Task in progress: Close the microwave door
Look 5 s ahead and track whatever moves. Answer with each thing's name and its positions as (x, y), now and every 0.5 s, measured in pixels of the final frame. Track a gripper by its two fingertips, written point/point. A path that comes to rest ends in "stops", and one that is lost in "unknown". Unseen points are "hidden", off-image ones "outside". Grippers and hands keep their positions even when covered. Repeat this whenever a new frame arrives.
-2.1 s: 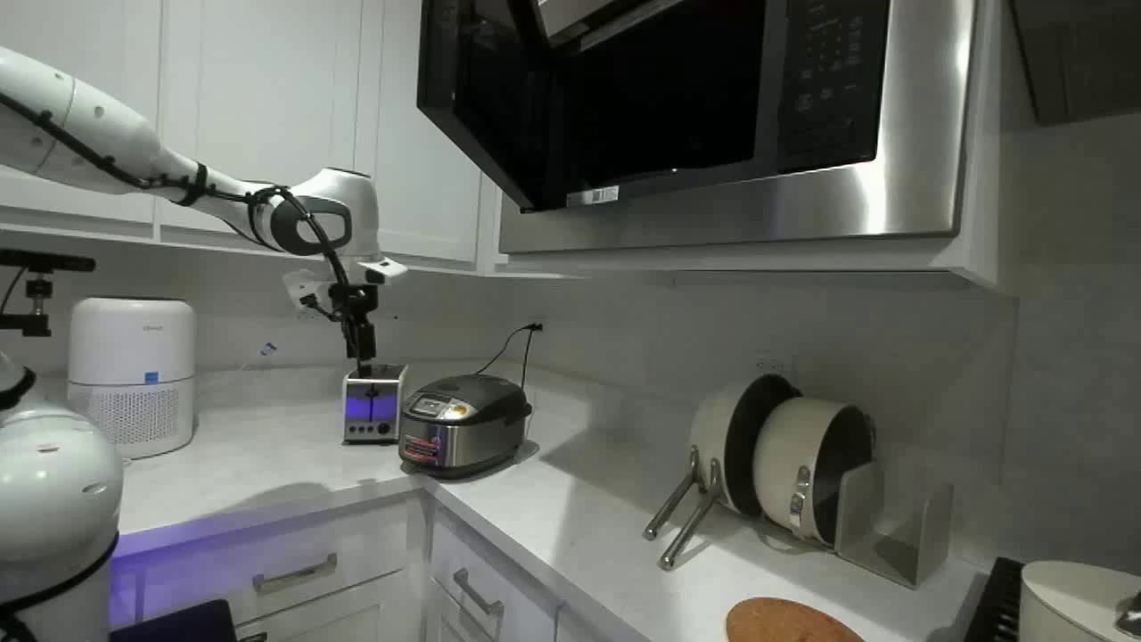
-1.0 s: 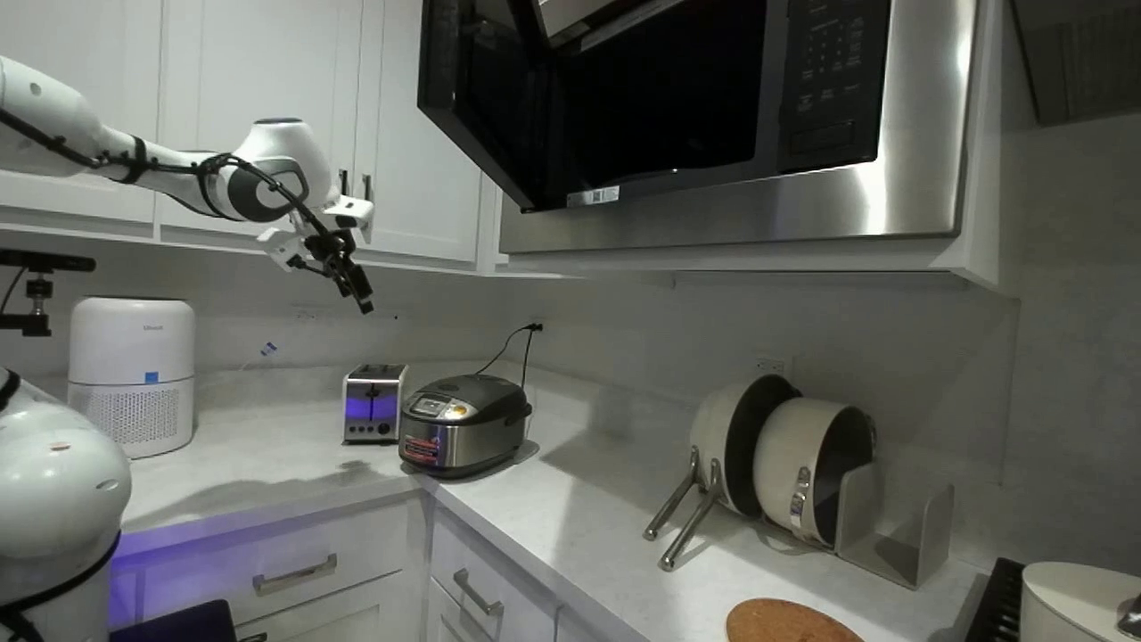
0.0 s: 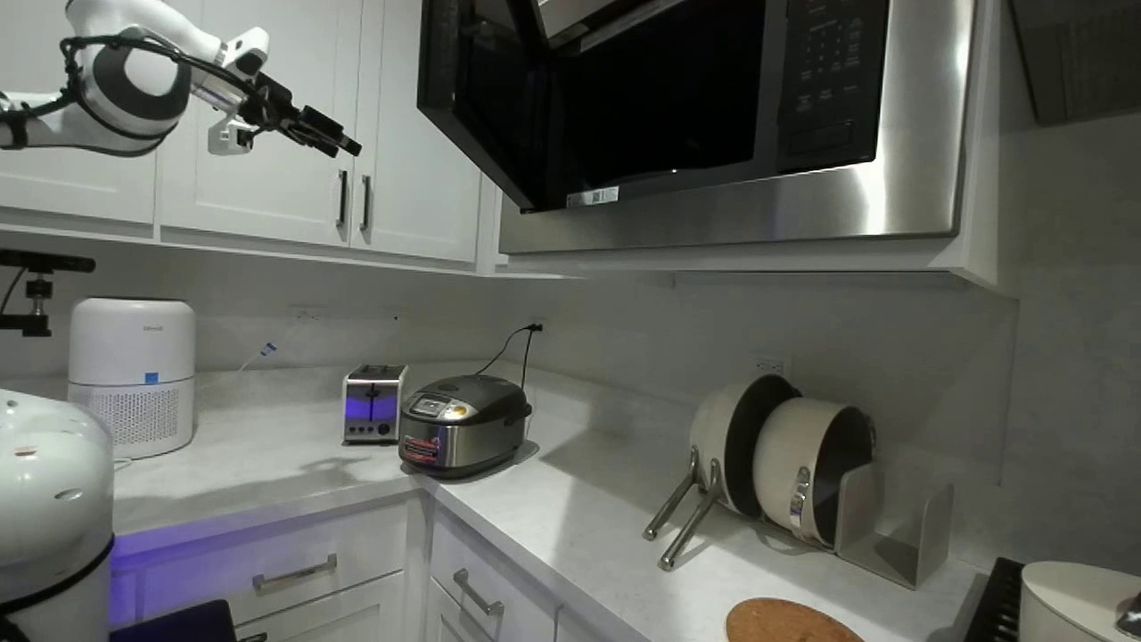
black microwave door: (485, 78) (485, 78) (485, 78) (485, 78) (485, 78) (485, 78) (489, 79) (520, 81) (551, 83) (574, 84) (588, 85)
gripper: (358, 149)/(336, 151) (363, 109)/(354, 118) (379, 109)/(378, 110) (418, 128)/(418, 128) (436, 141)/(436, 141) (453, 138)/(453, 138) (480, 149)/(480, 149) (505, 156)/(505, 156) (527, 150)/(527, 150) (546, 144)/(546, 144) (563, 138)/(563, 138)

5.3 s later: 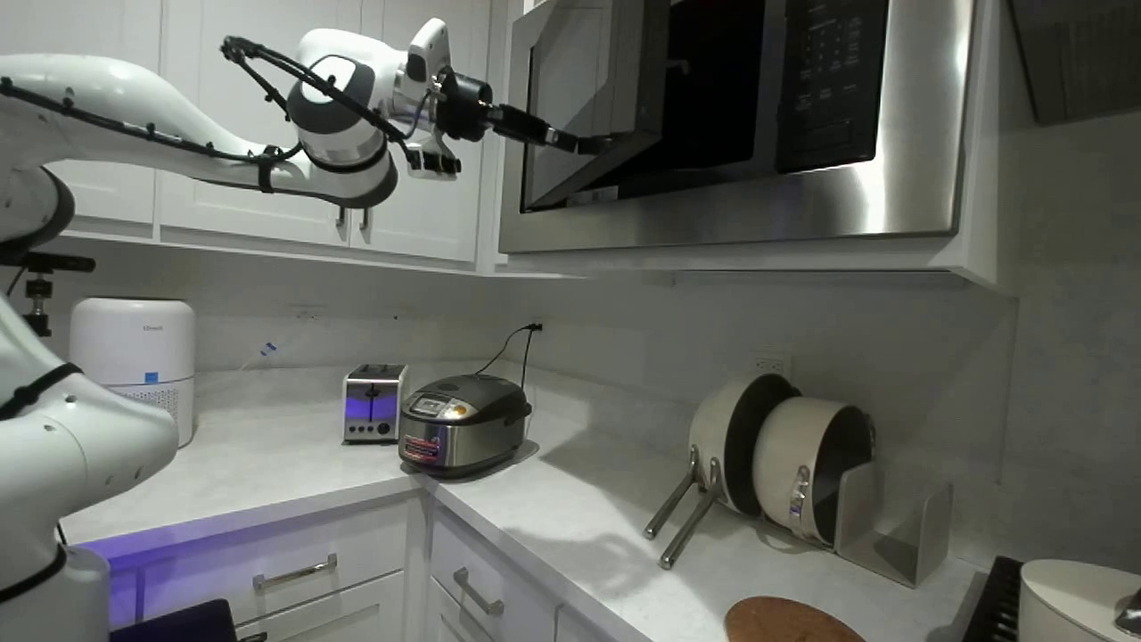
black microwave door: (597, 86) (617, 88) (634, 91) (642, 92) stops
gripper: (575, 143)/(575, 143) (594, 155)/(594, 155) (615, 150)/(615, 150) (617, 167)/(617, 167) (618, 165)/(618, 165) (619, 164)/(619, 164) (620, 165)/(619, 164) (627, 163)/(627, 163) (661, 154)/(661, 154) (677, 149)/(677, 149) (677, 150)/(677, 150)

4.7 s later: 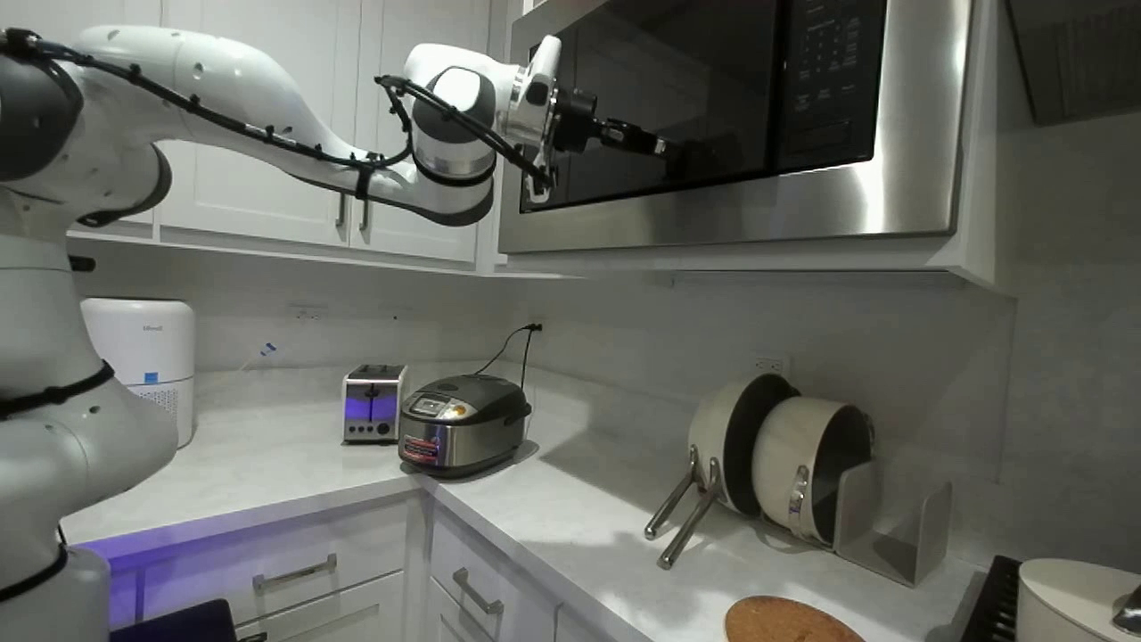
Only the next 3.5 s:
gripper: (677, 149)/(677, 149) (677, 150)/(677, 150) (676, 151)/(676, 151) (673, 155)/(673, 155) (670, 162)/(670, 161) (670, 169)/(666, 165) (648, 165)/(639, 160) (609, 155)/(604, 156)

